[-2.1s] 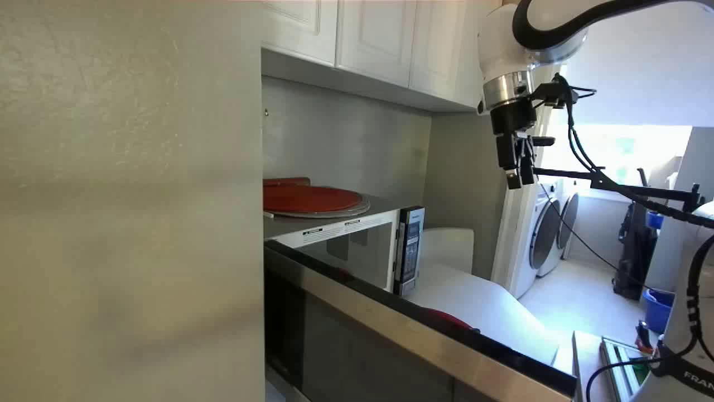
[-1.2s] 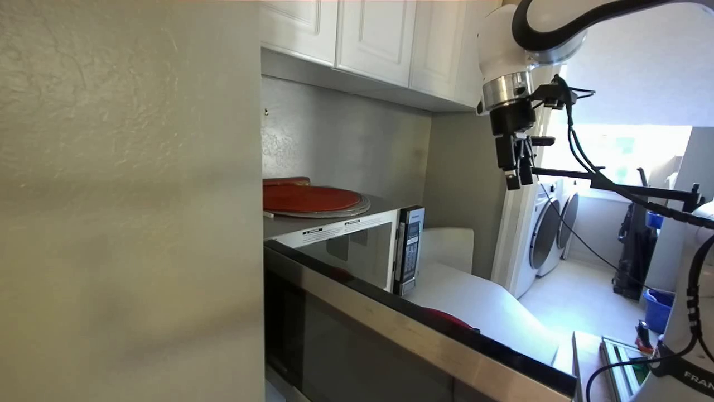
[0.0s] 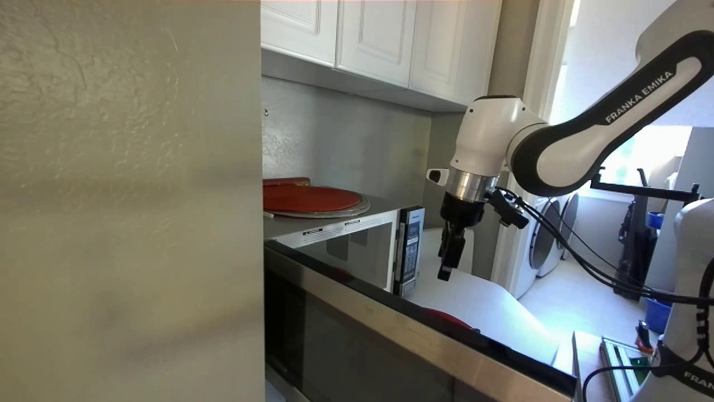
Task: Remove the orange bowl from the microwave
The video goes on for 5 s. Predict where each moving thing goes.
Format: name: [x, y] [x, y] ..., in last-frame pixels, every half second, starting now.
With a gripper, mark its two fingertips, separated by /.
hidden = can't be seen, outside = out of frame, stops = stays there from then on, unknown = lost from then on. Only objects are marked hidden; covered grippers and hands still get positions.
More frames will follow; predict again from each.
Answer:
gripper: [442, 256]/[442, 276] [405, 244]/[406, 269] [409, 226]/[404, 249] [408, 226]/[404, 249] [400, 211]/[400, 239] [387, 212]/[388, 243] [383, 226]/[380, 260] [382, 227]/[379, 261] [380, 232]/[377, 266] [371, 253]/[373, 291] [365, 261]/[366, 298]

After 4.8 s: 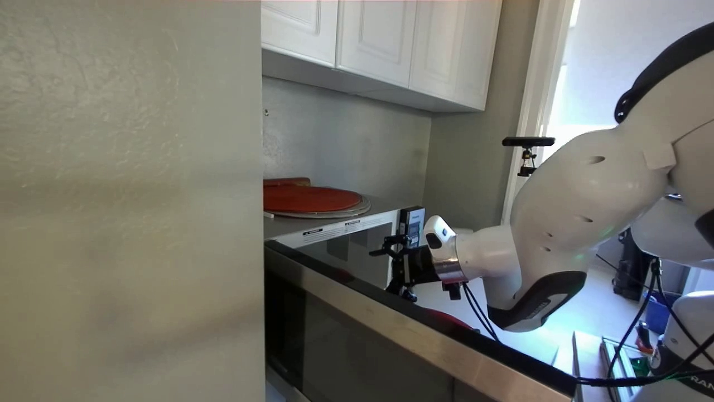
orange bowl: [334, 283] [334, 283] [334, 283] [334, 283] [334, 283] [334, 283] hidden hidden hidden [346, 268] [363, 270]
gripper: [370, 258]/[371, 295] [359, 265]/[359, 301] [358, 265]/[358, 301] [351, 268]/[351, 305] [335, 272]/[333, 310] [330, 273]/[327, 310] [328, 280]/[327, 313] [322, 293]/[322, 308] [321, 297]/[321, 299] [333, 289]/[333, 291] [374, 284]/[374, 286]

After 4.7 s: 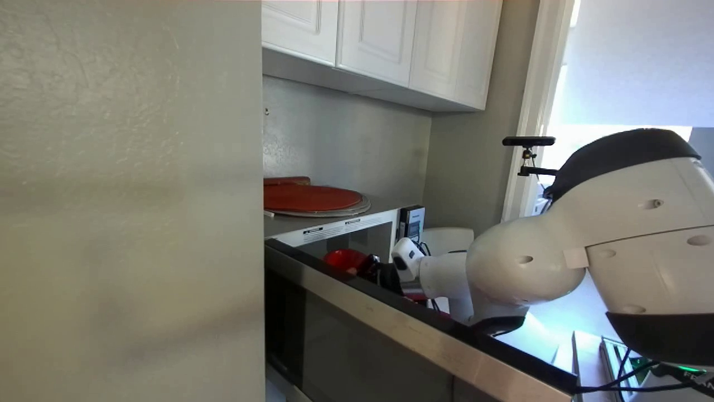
orange bowl: [346, 268] [371, 271] [397, 273] [406, 274] [413, 276] [425, 280] [438, 269] [439, 275] [441, 292] stops
gripper: [345, 285]/[345, 287] [388, 284]/[388, 286] [401, 288]/[402, 290] [411, 296]/[412, 298] [416, 294]/[416, 296] [426, 292]/[426, 294] [438, 279]/[439, 280] [436, 283]/[436, 284] [434, 300]/[434, 302] [428, 297]/[428, 299] [428, 295]/[428, 296]

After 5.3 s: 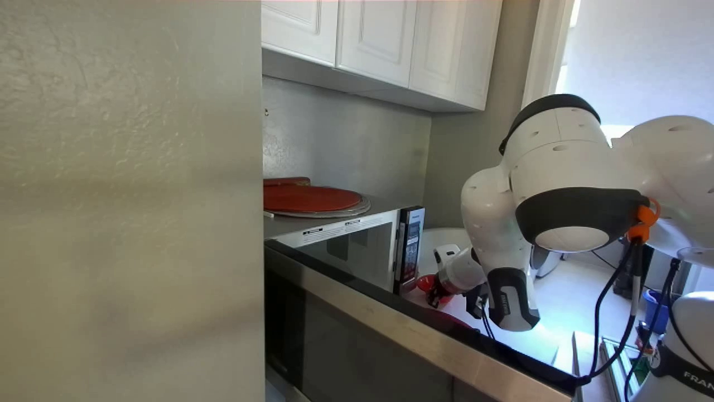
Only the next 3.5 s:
gripper: [428, 295]/[428, 296] [428, 295]/[428, 296] [428, 295]/[427, 297] [428, 287]/[422, 301] [432, 286]/[427, 310] [446, 287]/[448, 311] [443, 279]/[446, 302] [440, 273]/[441, 295]

